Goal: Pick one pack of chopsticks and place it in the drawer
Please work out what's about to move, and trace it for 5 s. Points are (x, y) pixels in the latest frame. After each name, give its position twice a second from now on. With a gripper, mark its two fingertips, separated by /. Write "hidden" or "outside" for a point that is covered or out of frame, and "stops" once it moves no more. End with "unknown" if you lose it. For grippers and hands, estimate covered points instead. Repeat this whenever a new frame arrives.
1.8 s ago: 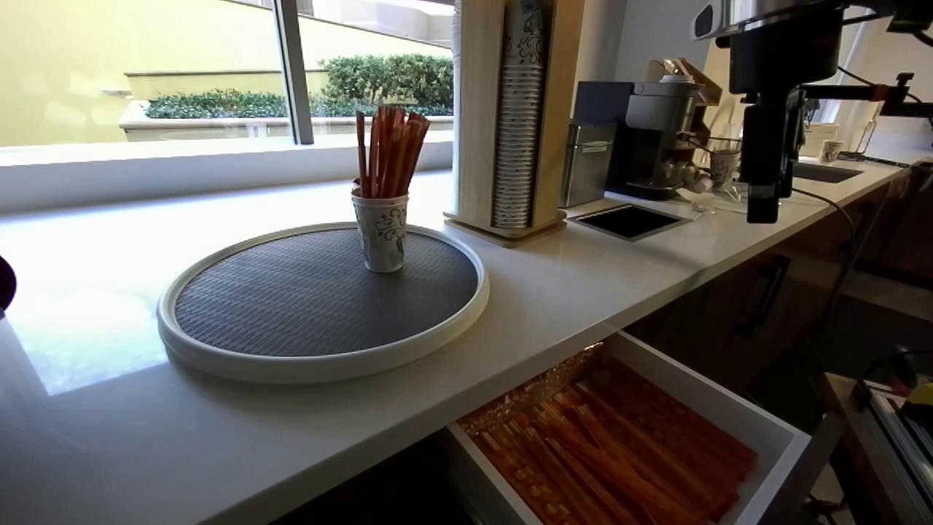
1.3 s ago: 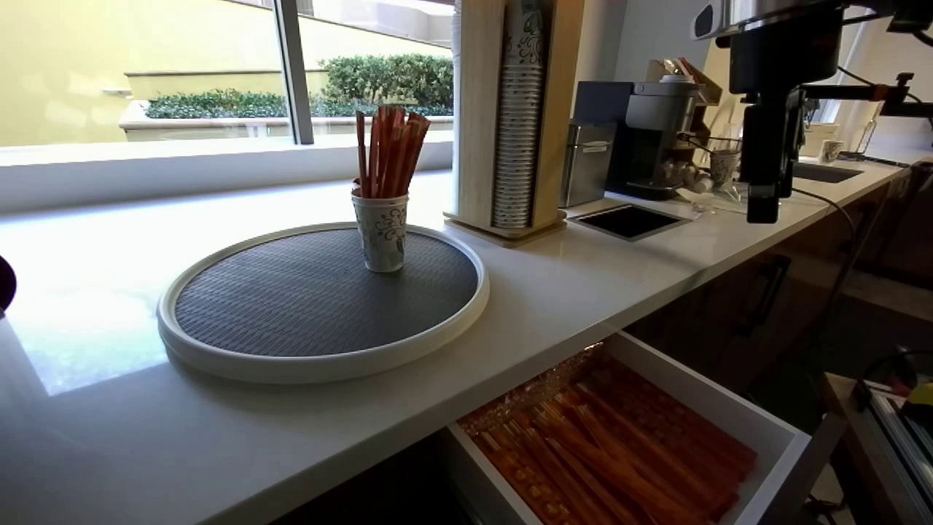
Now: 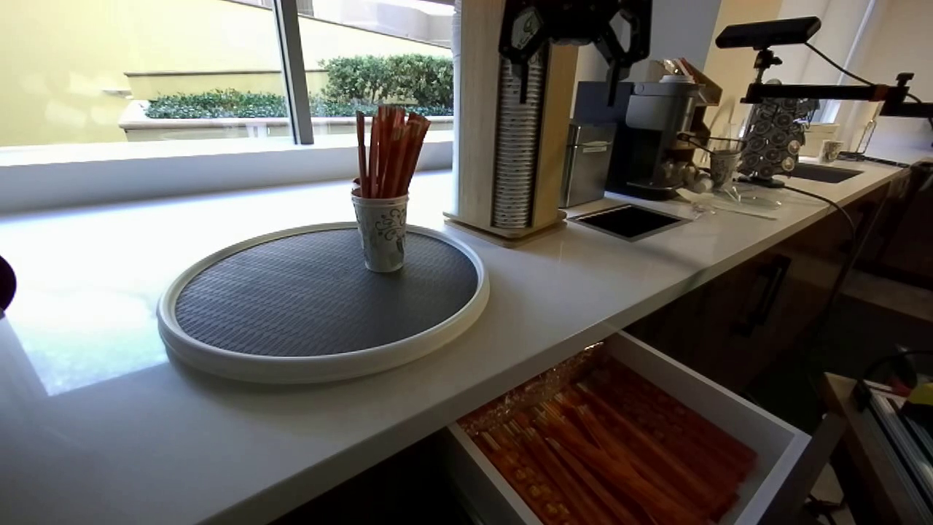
orange pack of chopsticks: (398, 188) (398, 188) (398, 188) (398, 188) (398, 188) (397, 188) (395, 189) (392, 188) (390, 182) (392, 172) (397, 161)
gripper: (605, 107)/(526, 105) (520, 97)/(453, 81) (467, 112)/(413, 85) (466, 112)/(414, 84) (446, 134)/(397, 104) (428, 138)/(398, 119) (417, 133)/(410, 129) (416, 134)/(410, 129) (415, 119)/(409, 115) (417, 111)/(411, 106) (425, 96)/(419, 92)

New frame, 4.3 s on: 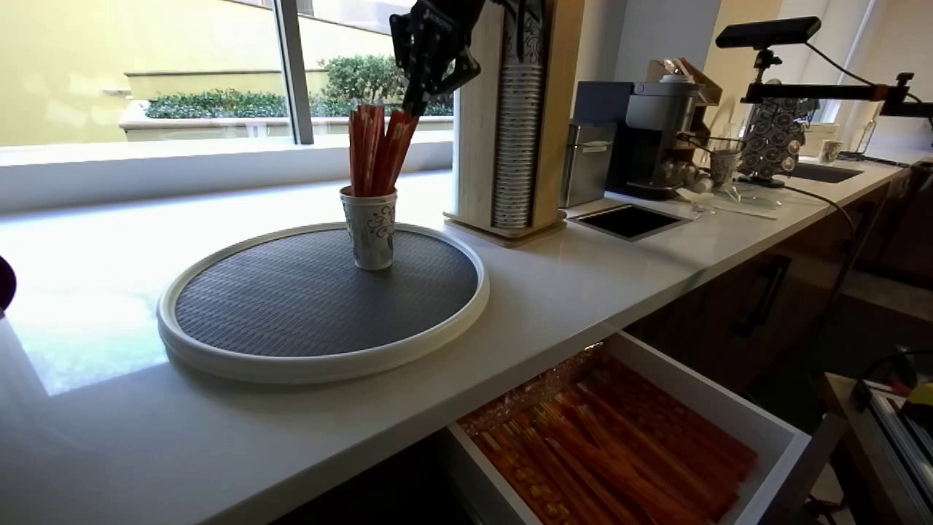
orange pack of chopsticks: (389, 178) (395, 166) (400, 154) (406, 137) (413, 121) (417, 99) (434, 85) (480, 95) (527, 160) (603, 263) (659, 331)
gripper: (416, 115)/(410, 110) (420, 105)/(414, 100) (429, 88)/(423, 84) (433, 68)/(426, 64) (441, 52)/(434, 48) (445, 27)/(438, 22) (461, 11)/(454, 7) outside (559, 38)/(550, 39) (620, 167)/(609, 169) (663, 245)/(653, 247)

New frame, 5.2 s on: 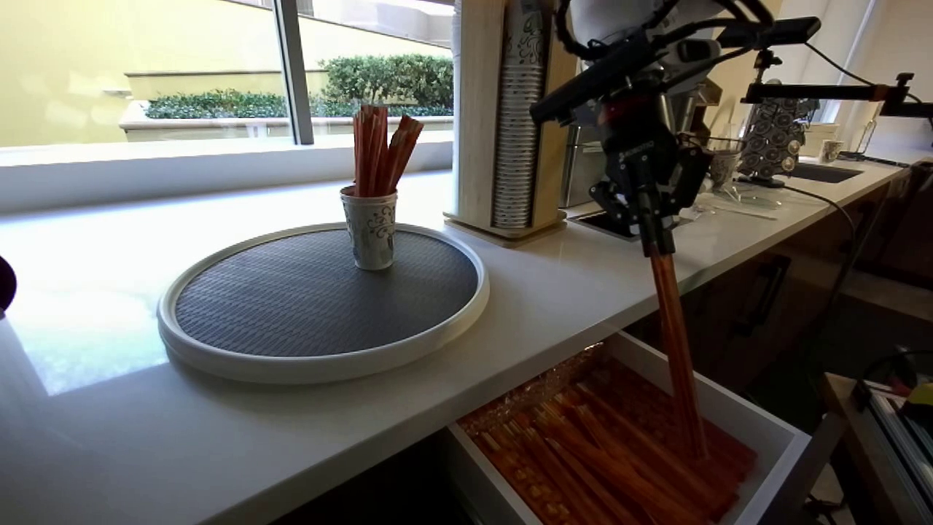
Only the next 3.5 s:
orange pack of chopsticks: (678, 351) (674, 366) (669, 381) (677, 405) (683, 427) (647, 443) (608, 458) (608, 458)
gripper: (667, 254)/(656, 256) (663, 255)/(653, 257) (649, 276)/(640, 277) (654, 314)/(645, 316) (661, 339)/(651, 340) (668, 312)/(619, 320) (663, 216)/(585, 224) (791, 62)/(682, 84)

